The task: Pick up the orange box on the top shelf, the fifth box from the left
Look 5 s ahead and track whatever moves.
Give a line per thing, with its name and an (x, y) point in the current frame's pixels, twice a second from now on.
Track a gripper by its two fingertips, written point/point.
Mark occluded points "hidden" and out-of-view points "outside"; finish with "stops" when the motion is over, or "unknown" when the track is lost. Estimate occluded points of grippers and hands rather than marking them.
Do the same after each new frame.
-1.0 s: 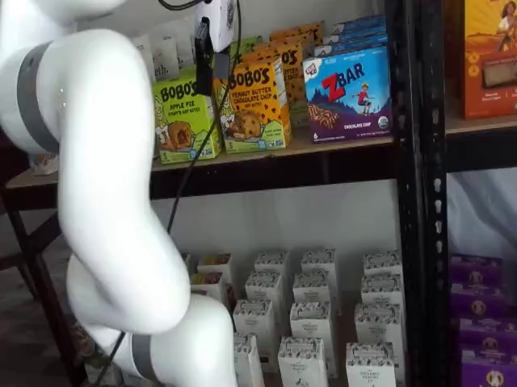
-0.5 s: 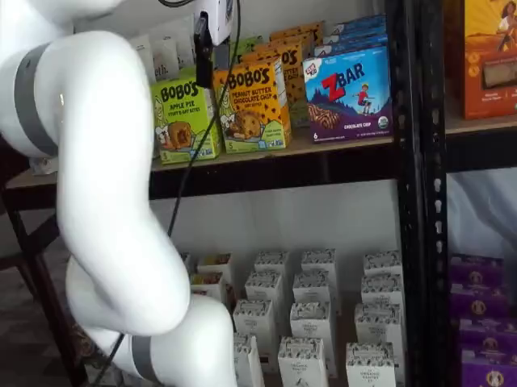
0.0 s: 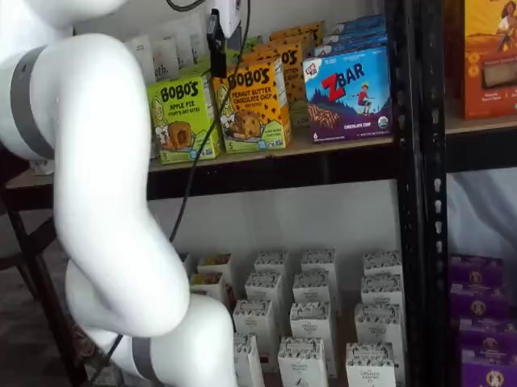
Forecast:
gripper: (221, 74)/(235, 48) (244, 74)/(255, 46) (255, 71)/(263, 41) (252, 73)/(262, 49) (252, 75)/(262, 56) (264, 82)/(274, 63) (263, 86)/(273, 69) (261, 86)/(270, 69) (262, 84)/(269, 71) stops

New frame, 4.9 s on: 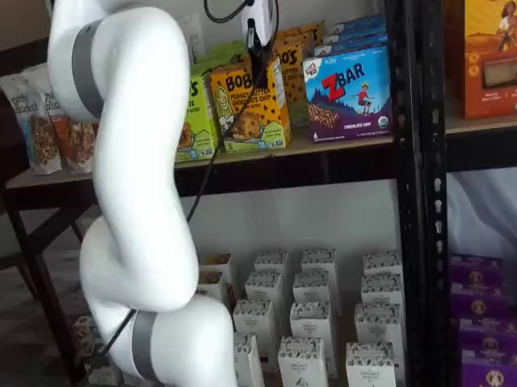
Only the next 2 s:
orange Bobo's peanut butter chocolate chip box: (250, 106) (249, 106) (248, 106) (246, 108) (237, 113)
gripper: (263, 83)/(269, 72) (263, 81)/(267, 73) (264, 81)/(266, 76) (262, 80)/(265, 75) (253, 81)/(256, 77)

